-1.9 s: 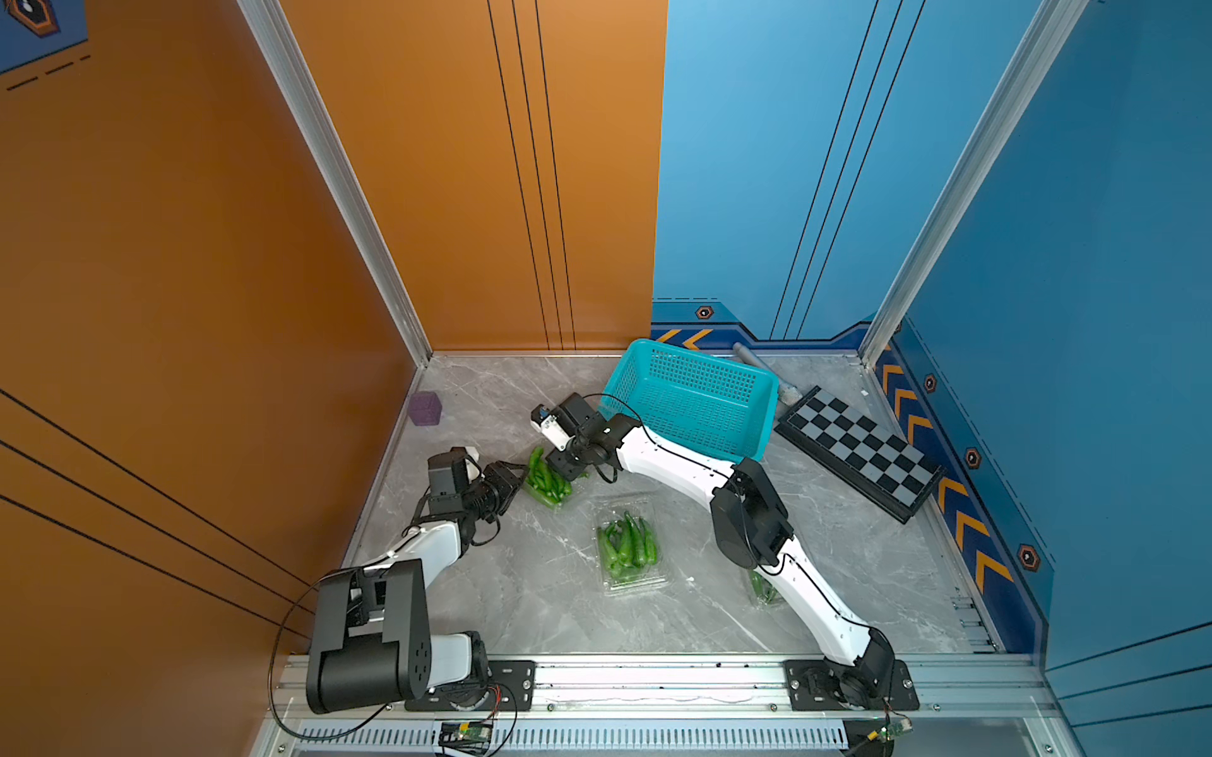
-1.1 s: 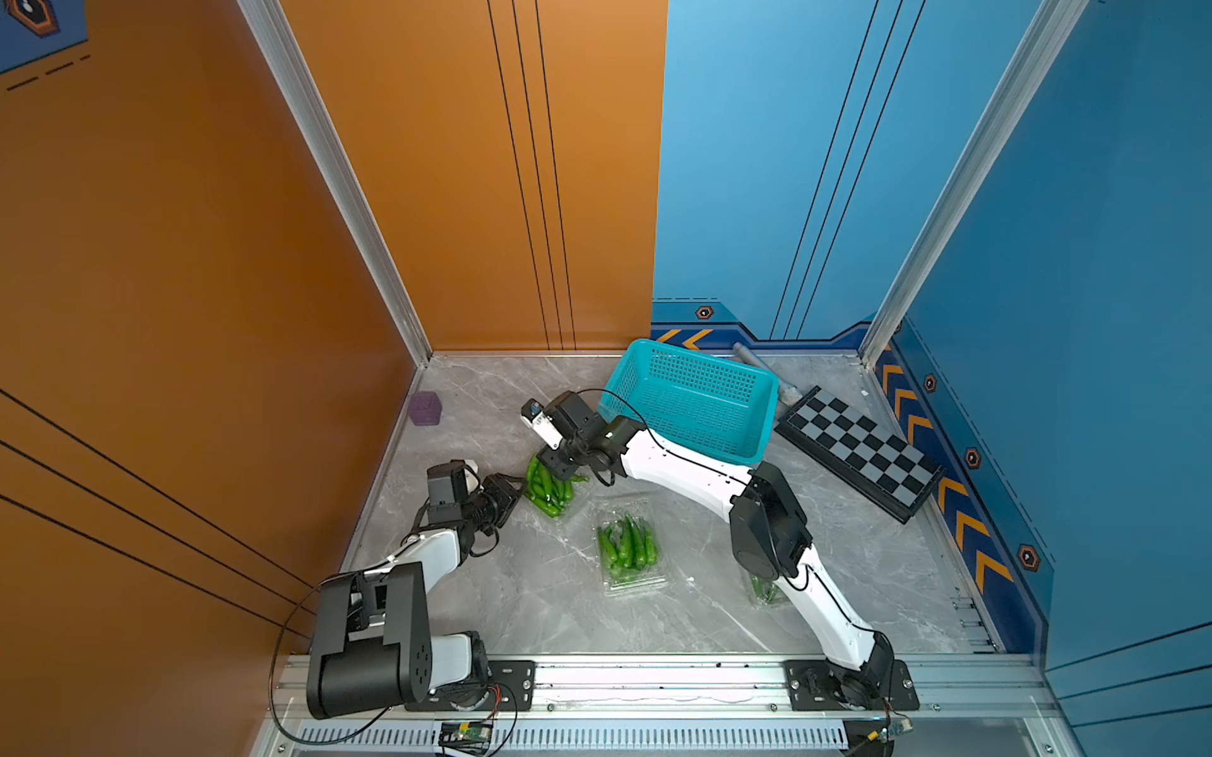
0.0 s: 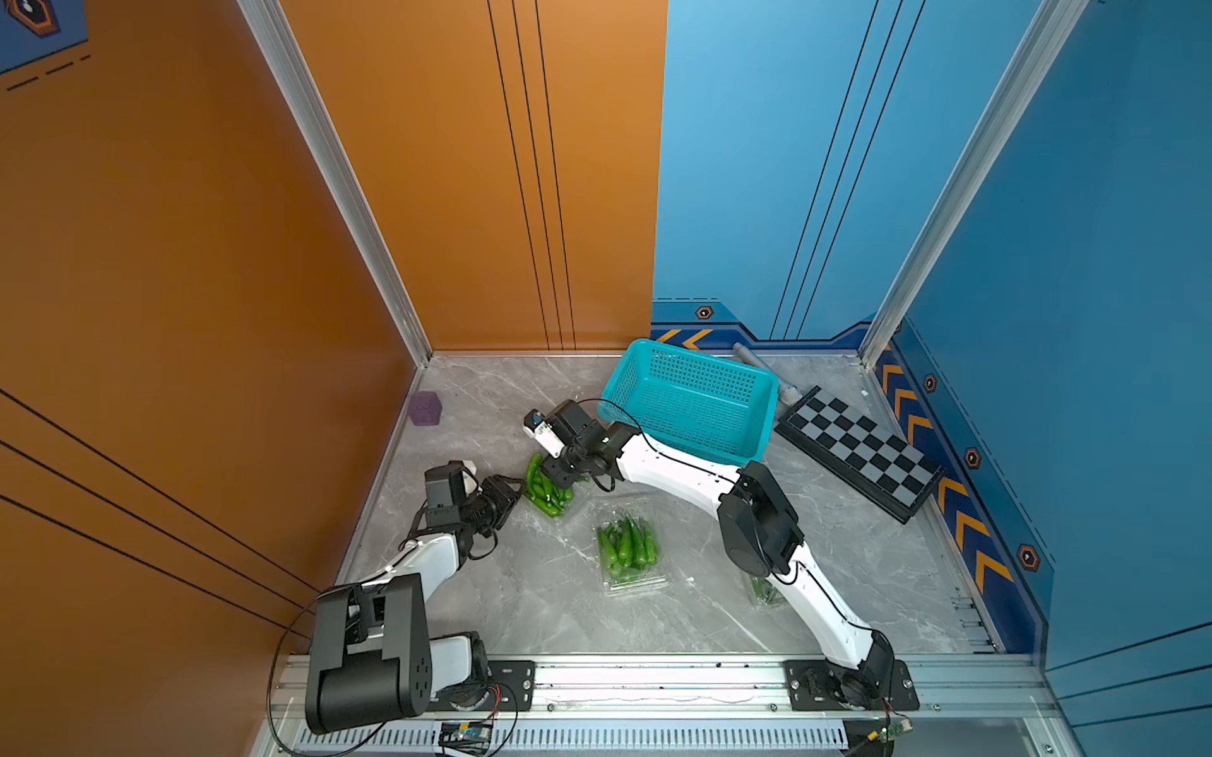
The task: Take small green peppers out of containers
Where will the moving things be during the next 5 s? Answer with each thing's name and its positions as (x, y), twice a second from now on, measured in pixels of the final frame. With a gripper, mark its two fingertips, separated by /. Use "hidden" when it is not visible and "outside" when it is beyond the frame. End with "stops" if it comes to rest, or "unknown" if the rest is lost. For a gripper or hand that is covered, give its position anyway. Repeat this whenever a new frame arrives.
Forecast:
small green pepper: (542, 475) (542, 475) (542, 473) (536, 473) (536, 473) (539, 469) (540, 464) (540, 460) (557, 429) (631, 385) (637, 398)
small green pepper: (549, 479) (549, 479) (549, 477) (543, 477) (543, 477) (548, 473) (549, 468) (550, 463) (568, 427) (641, 383) (655, 402)
robot's right gripper: (544, 471)/(559, 456) (546, 473)/(559, 459) (545, 469)/(559, 456) (541, 472)/(553, 461) (544, 471)/(553, 464) (552, 466)/(557, 462) (551, 460)/(556, 456) (554, 463)/(559, 459) (562, 422)/(568, 418) (653, 371)/(659, 369) (644, 404)/(666, 400)

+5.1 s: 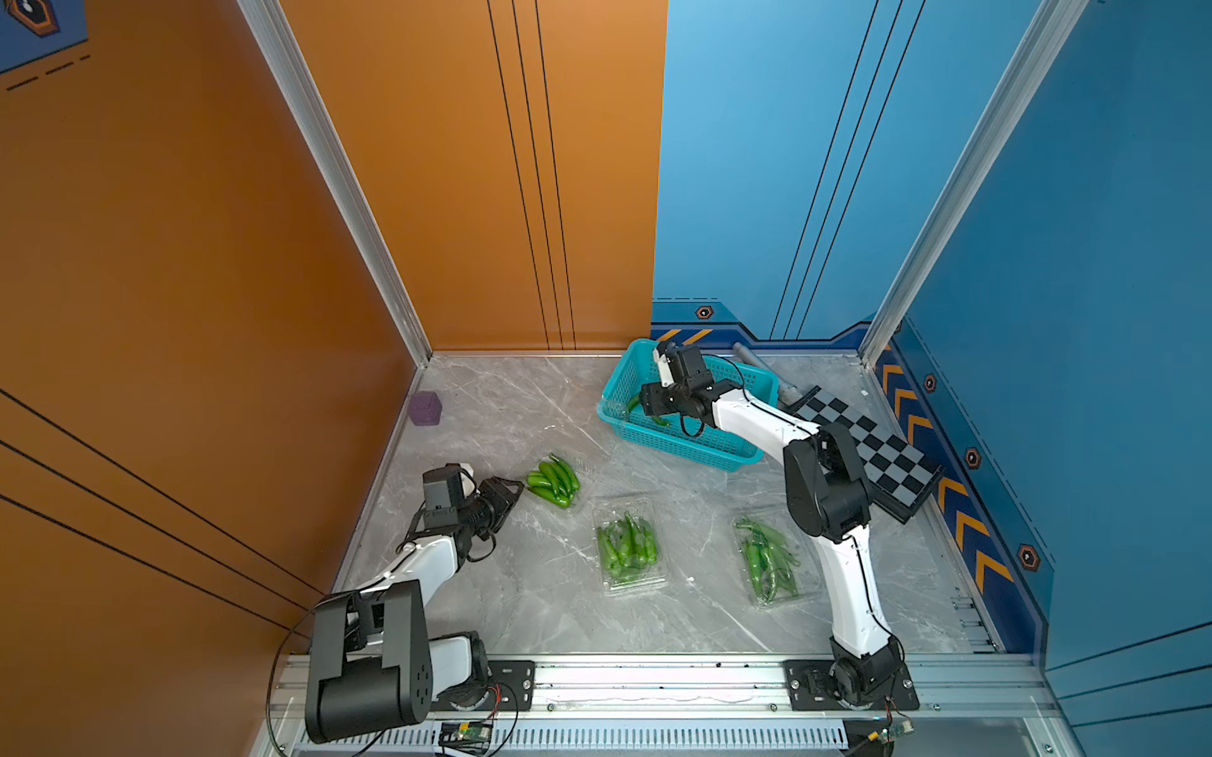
small green pepper: (555, 479) (555, 479) (555, 479) (555, 479) (555, 479) (551, 477) (549, 475) (547, 452) (576, 414) (656, 375) (656, 415)
robot's right gripper: (641, 397)/(666, 393) (609, 391)/(633, 380) (552, 457)/(570, 443) (541, 477)/(559, 462) (543, 481)/(556, 471) (543, 485)/(554, 476) (546, 484)/(554, 478) (548, 459)/(554, 455) (575, 424)/(581, 421) (662, 372)/(668, 371) (660, 410)/(679, 407)

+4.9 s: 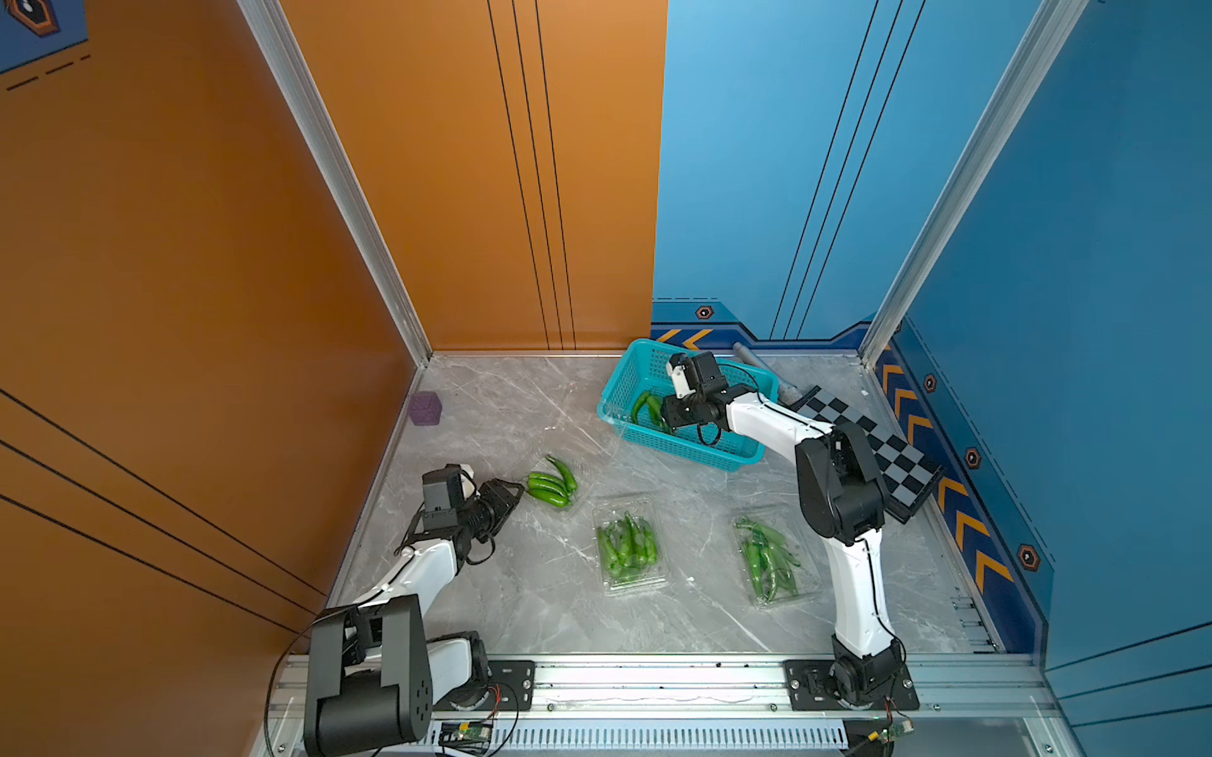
small green pepper: (564, 473) (564, 473) (564, 473) hidden hidden hidden hidden hidden (562, 471) (562, 445) (591, 404)
small green pepper: (547, 483) (547, 483) (547, 483) (548, 484) (549, 485) (549, 486) (548, 486) (548, 486) (552, 486) (568, 479) (573, 477)
robot's right gripper: (662, 411)/(676, 408) (636, 388)/(661, 379) (563, 454)/(581, 442) (555, 471)/(573, 462) (556, 481)/(574, 473) (558, 489)/(574, 481) (560, 489)/(573, 483) (563, 489)/(571, 485) (566, 482)/(572, 479) (563, 447)/(570, 443) (588, 406)/(595, 403)

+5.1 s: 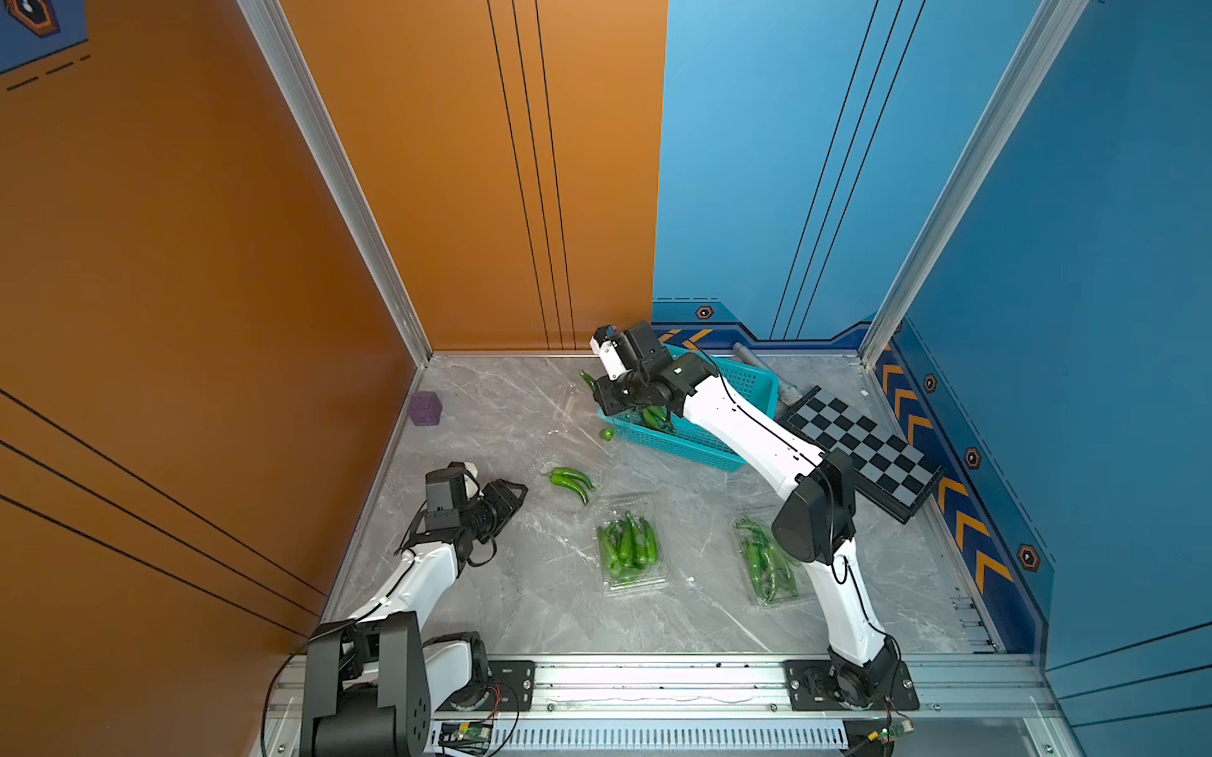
small green pepper: (598, 396) (669, 350) (680, 396) (705, 411) (705, 411) (705, 411) (705, 411) (705, 411) (705, 411) (705, 411) hidden
small green pepper: (570, 486) (570, 486) (570, 486) (570, 486) (570, 486) (570, 486) (570, 486) (567, 485) (564, 483) (552, 458) (574, 409)
small green pepper: (574, 477) (574, 477) (574, 477) (574, 477) (574, 477) (574, 477) hidden (568, 477) (566, 477) (554, 454) (578, 405)
robot's right gripper: (596, 396)/(603, 394) (668, 338)/(675, 338) (673, 377)/(687, 379) (656, 382)/(678, 381) (559, 457)/(577, 443) (558, 470)/(573, 457) (556, 488)/(570, 476) (558, 492)/(570, 480) (562, 490)/(568, 485) (554, 465)/(559, 460) (575, 413)/(580, 409)

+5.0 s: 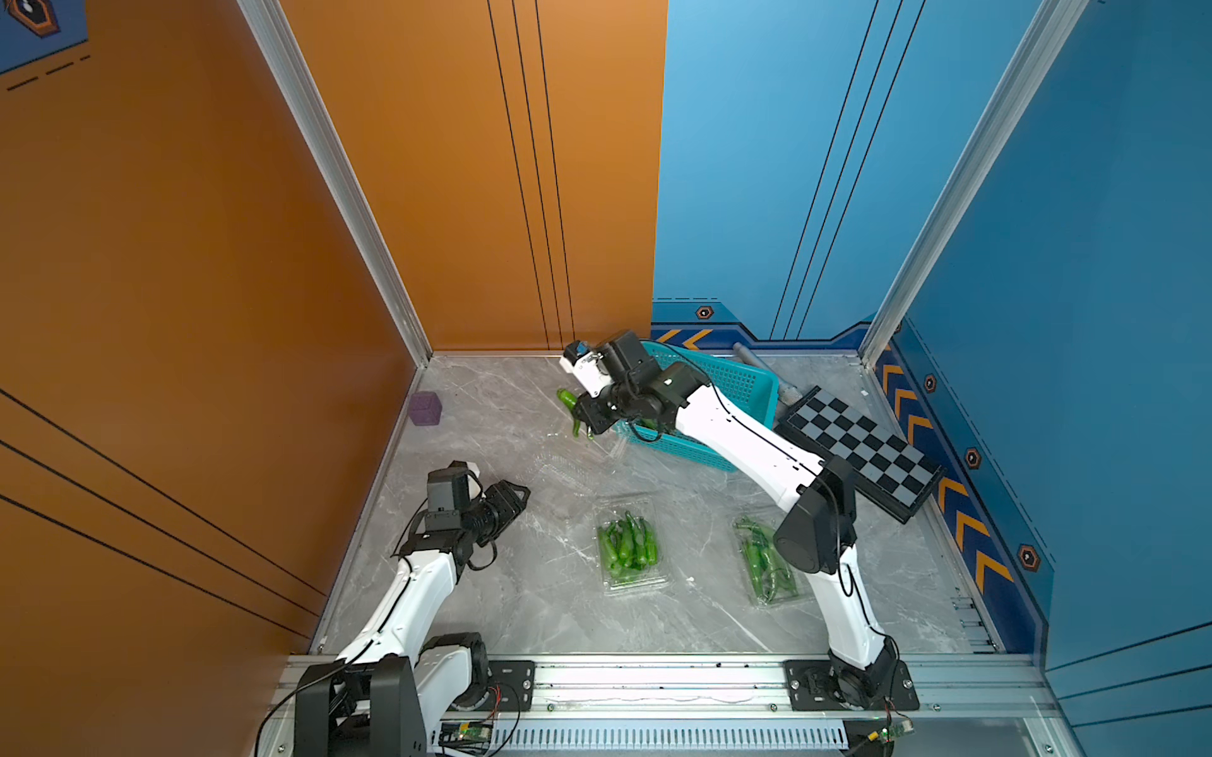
small green pepper: (574, 409) (672, 354) (665, 413) stops
small green pepper: (578, 405) (676, 352) (672, 409) stops
robot's left gripper: (512, 509)/(529, 491) (533, 527)/(552, 512) (544, 545)/(565, 532) (553, 547)/(575, 536) (566, 550)/(588, 541) (572, 548)/(593, 540) (566, 550)/(585, 541) (567, 544)/(584, 534) (570, 541)/(587, 532) stops
robot's right gripper: (575, 413)/(581, 409) (668, 364)/(675, 362) (666, 392)/(678, 390) (667, 399)/(688, 396) (654, 466)/(676, 467) (650, 497)/(671, 499) (642, 509)/(663, 512) stops

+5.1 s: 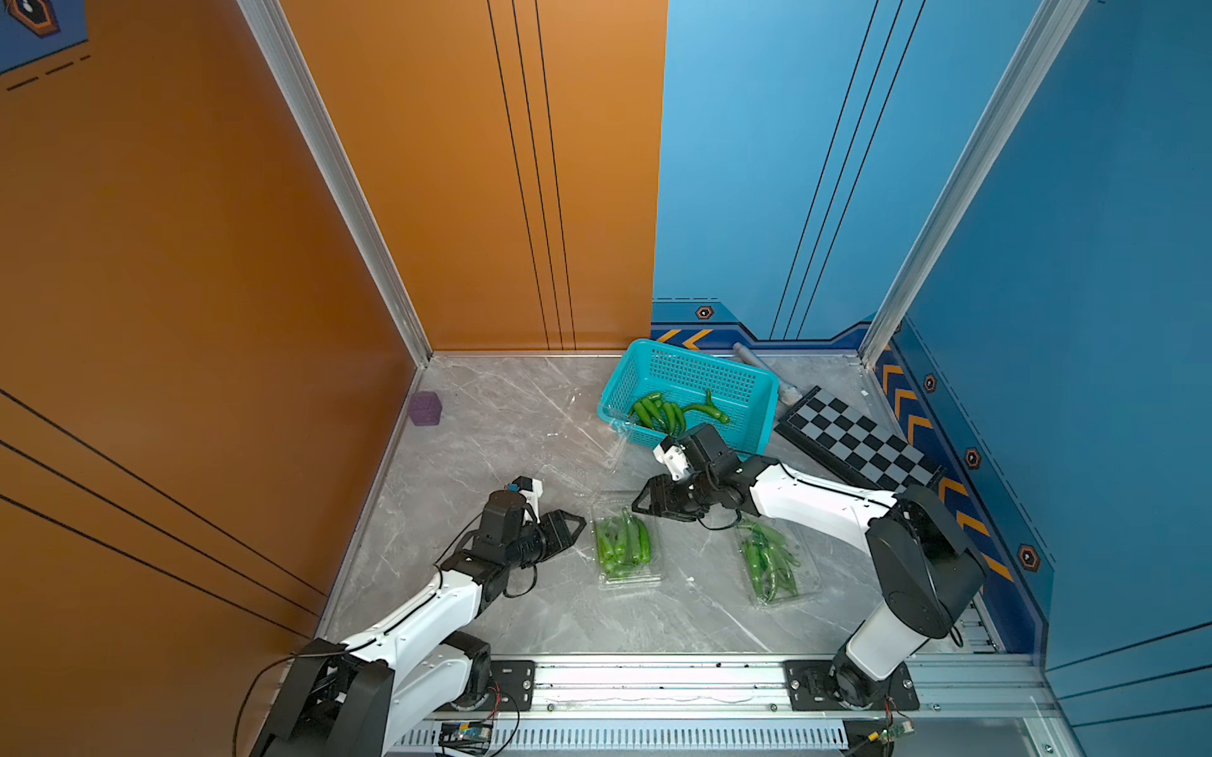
robot's right gripper: (633, 509)/(653, 512) (632, 509)/(652, 513) (628, 510)/(648, 514) (624, 507)/(644, 511) (620, 501)/(639, 503) (640, 498)/(664, 492) (612, 541)/(634, 518) (601, 558)/(620, 529) (591, 558)/(611, 527) (603, 555)/(623, 529) (599, 551)/(618, 528)

